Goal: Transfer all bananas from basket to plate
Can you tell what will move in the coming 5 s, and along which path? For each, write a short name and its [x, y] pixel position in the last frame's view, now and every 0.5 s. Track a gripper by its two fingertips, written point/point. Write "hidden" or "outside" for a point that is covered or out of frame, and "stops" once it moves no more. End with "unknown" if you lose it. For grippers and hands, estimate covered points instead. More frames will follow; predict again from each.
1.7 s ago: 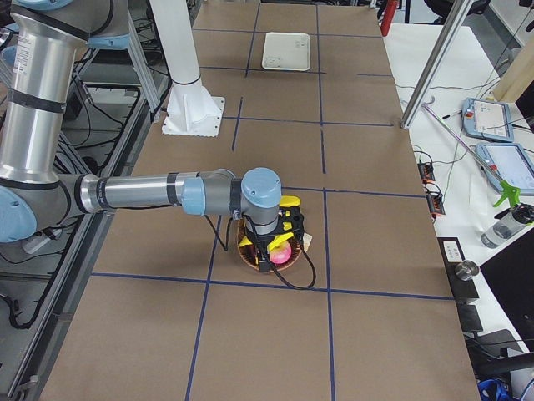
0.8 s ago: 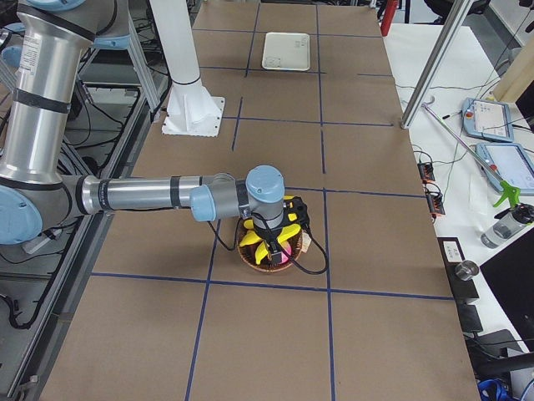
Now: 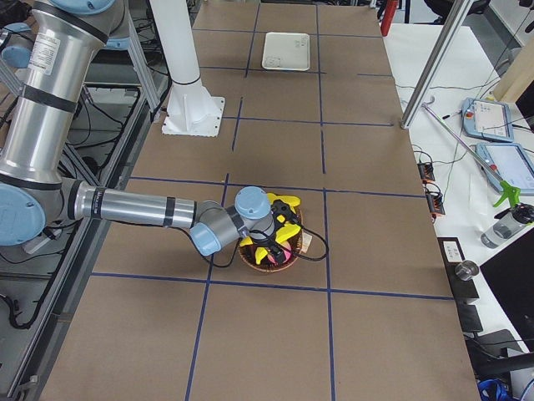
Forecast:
yellow banana: [276, 241] [277, 241] [277, 241] [280, 237] [287, 229] [291, 201] [295, 168] [299, 135] [296, 114] [293, 97] [290, 80]
robot's left gripper: outside/[278, 0] outside/[277, 0] outside/[277, 0] outside/[277, 0] outside outside outside [303, 3]/[300, 8] [299, 17]/[298, 20] [300, 25]/[302, 25] [295, 38]/[299, 37]
robot's right gripper: [261, 240]/[278, 259] [259, 240]/[275, 257] [263, 243]/[274, 253] [266, 243]/[273, 249] [272, 236]/[278, 244] [286, 196]/[292, 204] [285, 160]/[289, 168] [283, 135]/[285, 143] [279, 113]/[280, 121] [271, 89]/[272, 98] [271, 74]/[272, 82]

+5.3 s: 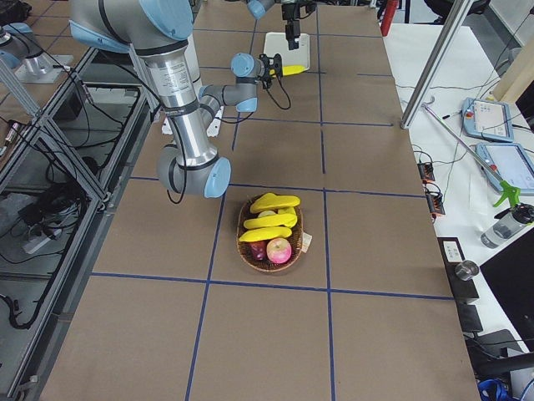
yellow banana: [288, 71] [286, 68] [285, 66] [286, 66] [286, 65] [287, 62] [291, 50] [291, 44] [291, 38] stops
robot's left gripper: [292, 51]/[296, 50] [289, 64]/[293, 64] [288, 69]/[292, 70] [288, 72]/[290, 73] [288, 72]/[290, 73] [290, 70]/[292, 71] [294, 53]/[296, 54] [294, 39]/[297, 41] [297, 34]/[299, 37] [296, 32]/[299, 36] [297, 17]/[301, 21]
robot's right gripper: [272, 70]/[272, 78] [271, 66]/[271, 74] [271, 65]/[271, 73] [271, 65]/[272, 73] [270, 60]/[272, 76] [273, 62]/[274, 83] [282, 79]/[281, 99] [282, 97]/[281, 115] [278, 111]/[280, 128] [277, 115]/[280, 131] [273, 133]/[277, 149]

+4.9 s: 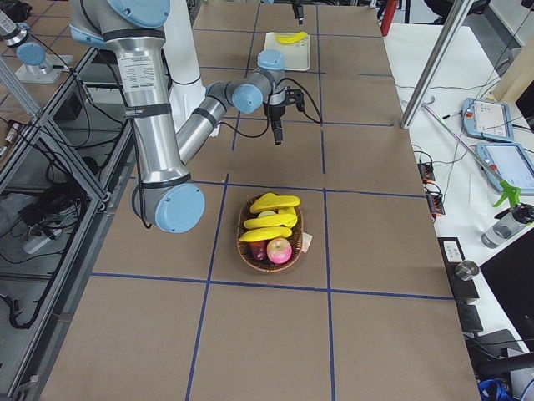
yellow banana: [275, 202] [275, 202] [275, 202] [275, 202] [275, 202] [275, 202] [275, 200] [276, 194] [278, 182] [287, 149] [286, 117]
robot's left gripper: [297, 19]/[300, 24] [298, 14]/[301, 19] [299, 14]/[301, 18] [298, 14]/[301, 18] [298, 14]/[301, 18] [298, 14]/[301, 18] [298, 14]/[301, 18] [298, 14]/[301, 19] [298, 14]/[301, 19] [301, 17]/[302, 20] [306, 30]/[307, 30]
robot's right gripper: [274, 127]/[278, 143] [270, 146]/[276, 163] [268, 166]/[275, 185] [265, 182]/[272, 201] [265, 191]/[271, 210] [265, 195]/[270, 210] [263, 198]/[267, 211] [263, 199]/[266, 208] [267, 185]/[270, 193] [279, 152]/[281, 161] [277, 116]/[278, 124]

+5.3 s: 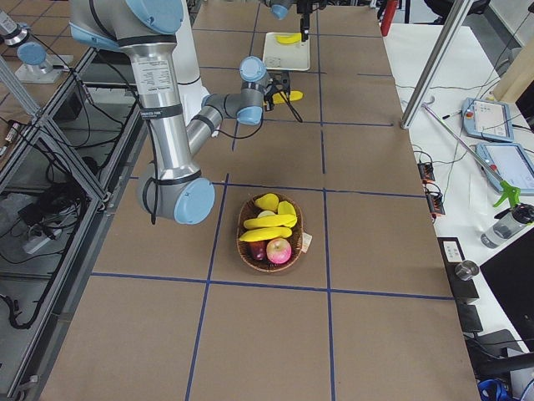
yellow banana: [284, 98] [284, 87] [284, 78] [284, 75] [284, 72] [286, 68] [287, 64] [288, 60] [289, 52] [291, 43] [291, 41]
robot's left gripper: [304, 41]/[306, 40] [300, 57]/[303, 54] [294, 66]/[298, 63] [288, 73]/[291, 70] [286, 78]/[289, 76] [287, 77]/[288, 76] [287, 76]/[289, 75] [291, 68]/[293, 67] [296, 52]/[299, 53] [298, 44]/[302, 45] [299, 37]/[303, 39]
robot's right gripper: [272, 98]/[273, 107] [271, 82]/[271, 91] [273, 76]/[274, 84] [274, 70]/[274, 78] [273, 68]/[273, 77] [273, 68]/[273, 76] [272, 62]/[272, 81] [274, 70]/[273, 90] [283, 90]/[282, 109] [280, 112]/[280, 130] [279, 117]/[280, 134]

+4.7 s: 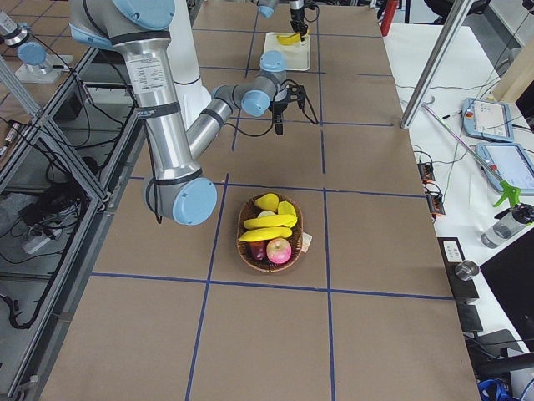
robot's left gripper: [299, 40]/[302, 41] [299, 32]/[306, 36] [302, 21]/[310, 22] [297, 26]/[304, 27] [296, 28]/[302, 29] stops
robot's right gripper: [279, 116]/[280, 134] [278, 118]/[279, 135] [273, 134]/[276, 152] [263, 161]/[268, 181] [261, 190]/[267, 212] [262, 201]/[267, 222] [262, 207]/[267, 227] [262, 204]/[266, 223] [262, 207]/[266, 225] stops

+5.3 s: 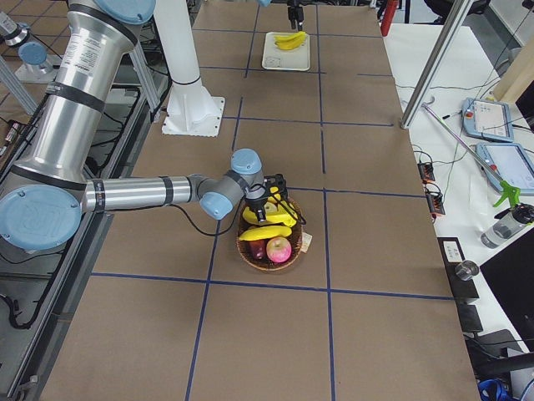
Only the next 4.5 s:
curved yellow banana: [269, 217] [267, 215] [266, 211] [267, 204] [268, 197] [284, 167] [291, 133] [293, 112] [295, 98] [296, 85]
robot's left gripper: [294, 30]/[300, 31] [294, 29]/[300, 31] [294, 30]/[300, 31] [294, 30]/[299, 32] [293, 31]/[299, 33] [295, 34]/[301, 35] [298, 37]/[305, 37] [303, 42]/[307, 40] [290, 59]/[284, 56] [280, 67]/[269, 63]
robot's right gripper: [261, 211]/[264, 223] [262, 213]/[264, 221] [263, 211]/[265, 219] [262, 208]/[264, 216] [263, 197]/[265, 206] [281, 168]/[282, 177] [289, 133]/[291, 140] [287, 108]/[288, 114] [292, 93]/[293, 100] [292, 85]/[292, 91]

